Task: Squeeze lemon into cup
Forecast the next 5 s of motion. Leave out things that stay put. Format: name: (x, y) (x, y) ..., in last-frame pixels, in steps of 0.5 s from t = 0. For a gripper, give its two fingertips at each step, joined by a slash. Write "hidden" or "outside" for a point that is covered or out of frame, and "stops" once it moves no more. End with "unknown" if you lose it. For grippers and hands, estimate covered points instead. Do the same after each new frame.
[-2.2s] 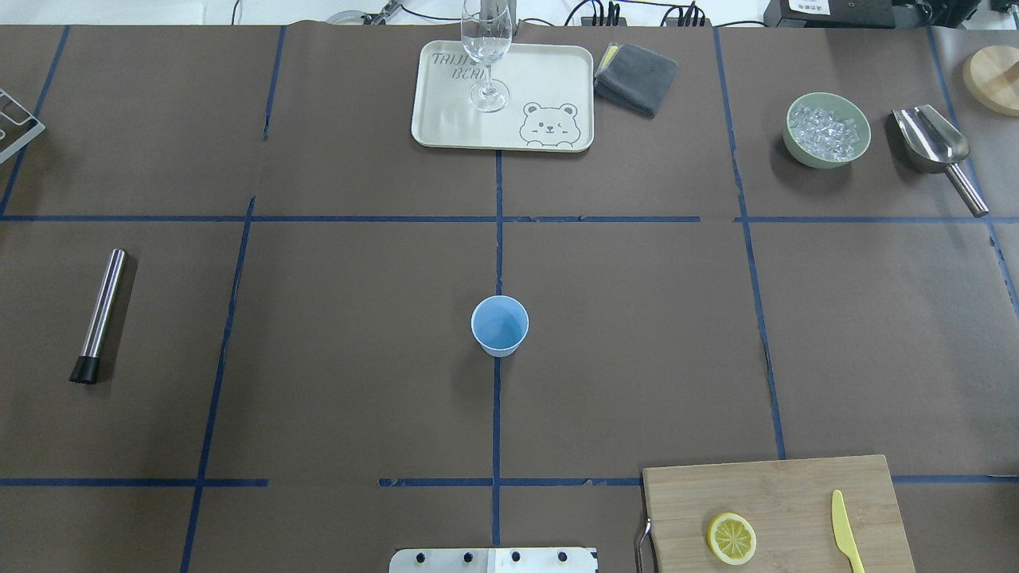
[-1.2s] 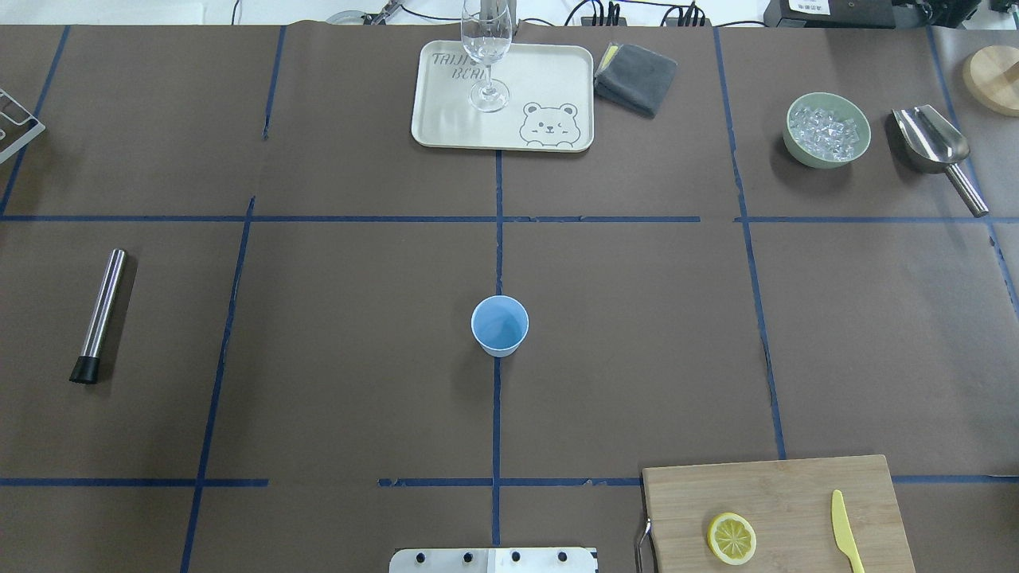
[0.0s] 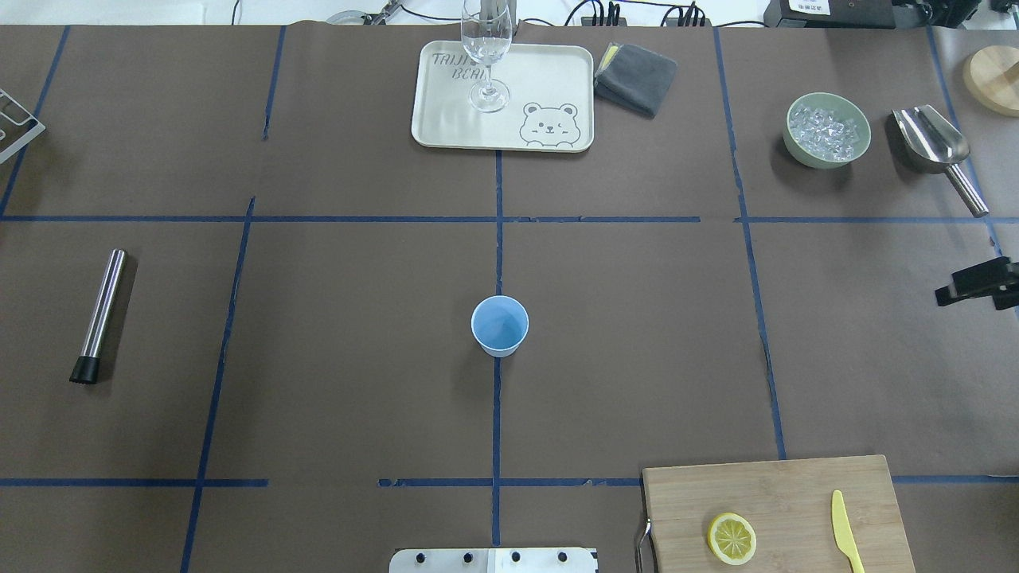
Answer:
robot's right gripper: (946, 298)/(1000, 302) (831, 364)/(888, 371) (748, 465)/(812, 474) (720, 528)/(787, 536) (705, 542)/(771, 549) (703, 542)/(767, 548) (702, 542)/(764, 549) (703, 543)/(764, 549) (707, 542)/(756, 547) (709, 536)/(752, 541) (711, 532)/(751, 537)

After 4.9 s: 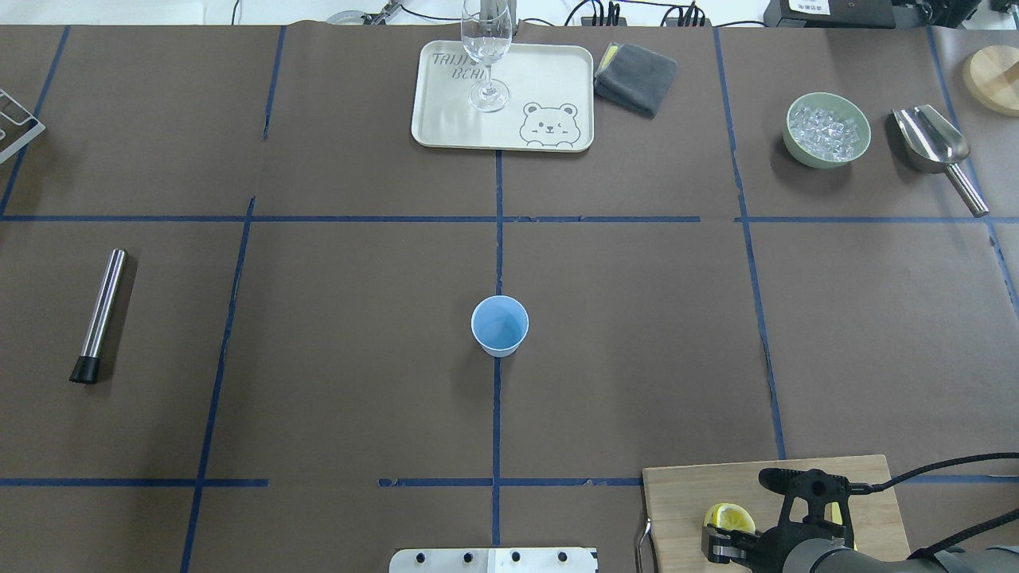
lemon slice: (732, 527) (734, 524) (736, 517) (726, 501) (684, 460) (617, 389) (554, 345) (505, 318) hidden hidden (500, 331)
robot's right gripper: (710, 532)/(752, 537) (712, 529)/(751, 534) (713, 526)/(753, 532) (707, 511)/(747, 517) (658, 474)/(697, 483) (600, 389)/(637, 404) (524, 324)/(562, 343) (488, 312)/(525, 330) (483, 311)/(521, 329) stops

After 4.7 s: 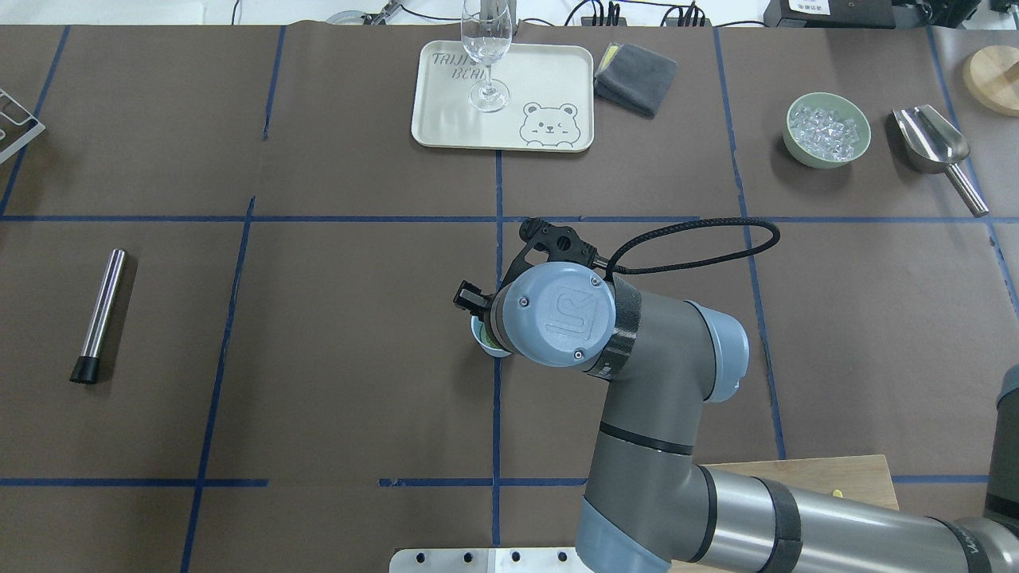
steel muddler with black tip: (100, 317) (100, 317) (100, 317) (100, 317) (100, 317) (100, 317) (119, 315) (155, 312) (191, 309) (297, 304) (427, 258)
robot's left gripper: outside outside outside/(21, 236) (65, 249)/(120, 249) (78, 266)/(127, 266) (88, 276)/(129, 276) (97, 284)/(131, 285) (110, 283)/(128, 283) (156, 271)/(172, 273) (311, 265)/(327, 271) (441, 209)/(458, 220)
robot's right gripper: (481, 311)/(525, 333) (487, 301)/(538, 328) (606, 264)/(668, 289) (731, 263)/(794, 279) (753, 272)/(815, 287) (753, 272)/(815, 287) (752, 272)/(815, 287) (751, 272)/(813, 288) (749, 270)/(812, 286) (762, 264)/(825, 282) (775, 258)/(837, 276)

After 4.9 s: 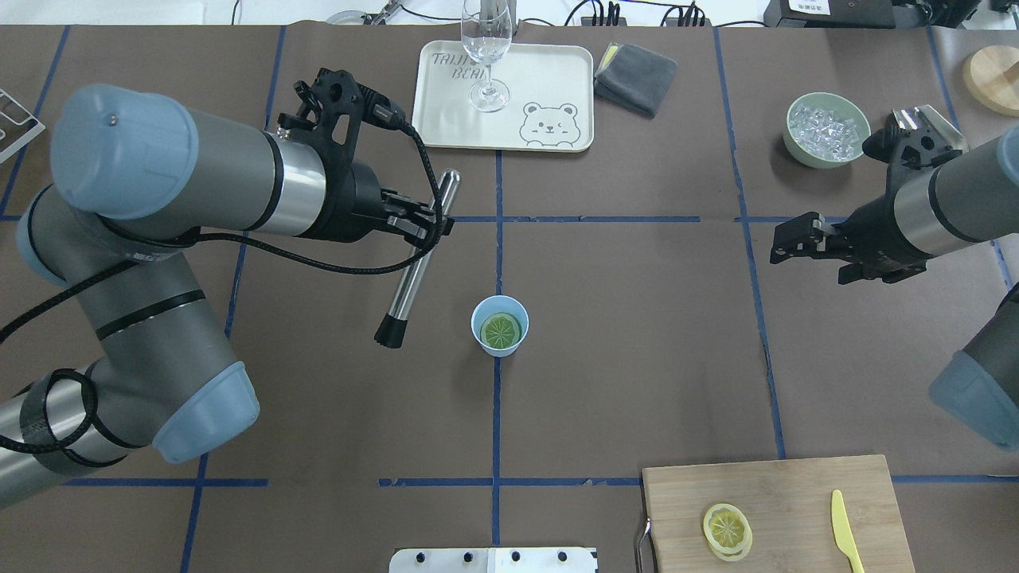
steel muddler with black tip: (419, 259) (494, 242) (502, 248) (502, 257) (502, 267) (504, 284) (507, 292) (510, 294) (514, 272) (518, 203) (444, 169)
robot's left gripper: (432, 216)/(449, 225) (500, 197)/(519, 208) (489, 190)/(510, 199) (484, 223)/(506, 231) (495, 234)/(516, 242) (500, 257)/(520, 265) (502, 267)/(522, 275) (504, 272)/(524, 281) (516, 254)/(537, 264) (523, 178)/(546, 190) (463, 121)/(486, 136)

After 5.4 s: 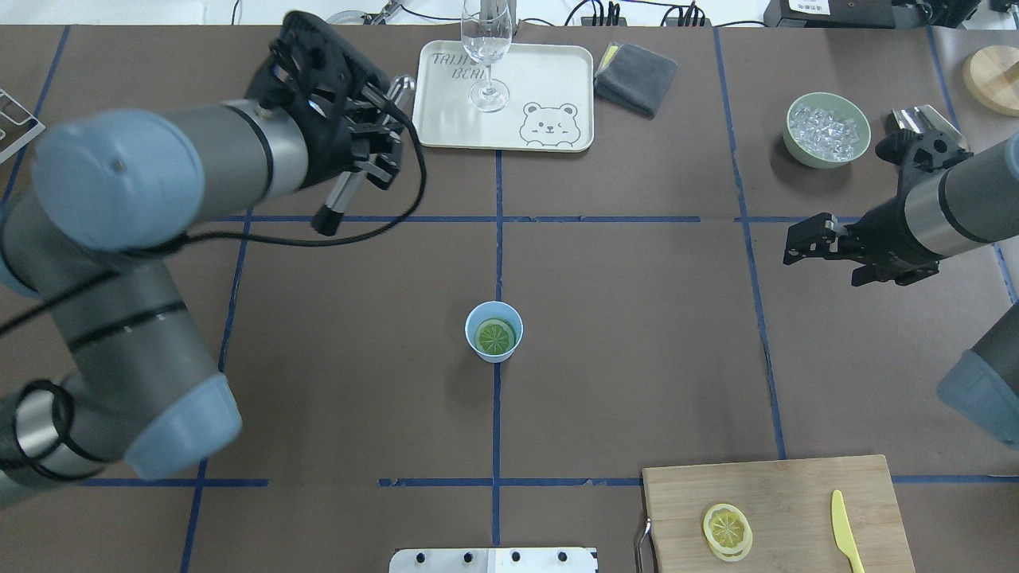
steel muddler with black tip: (363, 158) (221, 206) (115, 249) (74, 283) (75, 296) (81, 309) (92, 325) (96, 330) stops
robot's left gripper: (373, 113)/(391, 129) (218, 154)/(237, 167) (117, 208)/(137, 215) (89, 249)/(107, 252) (85, 263)/(102, 263) (82, 277)/(100, 276) (102, 296)/(119, 296) (104, 297)/(121, 297) (98, 296)/(129, 298) (74, 288)/(130, 295) (4, 268)/(59, 284)
robot's right gripper: (787, 260)/(850, 279) (788, 260)/(851, 280) (791, 262)/(854, 282) (791, 262)/(854, 282) (790, 262)/(853, 282) (789, 261)/(852, 281) (789, 261)/(852, 281) (788, 261)/(851, 280) (788, 261)/(852, 280) (792, 262)/(855, 281) (831, 273)/(896, 289)

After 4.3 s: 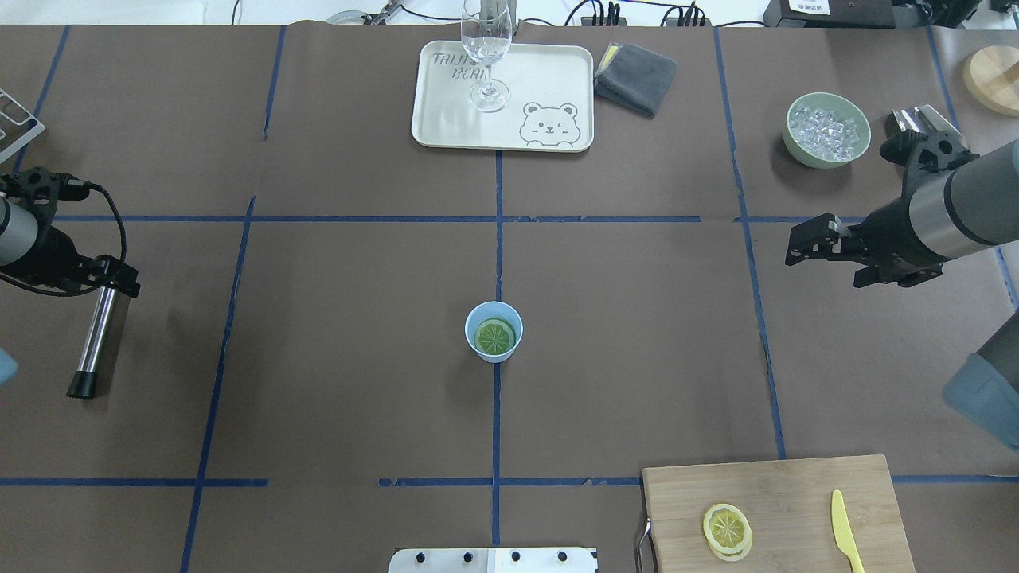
robot's left gripper: (86, 290)/(136, 293) (50, 284)/(105, 296) outside/(2, 274) outside outside outside outside outside outside outside outside
robot's right gripper: (789, 261)/(852, 280) (800, 269)/(864, 288) (892, 260)/(958, 272) outside outside outside outside outside outside stops

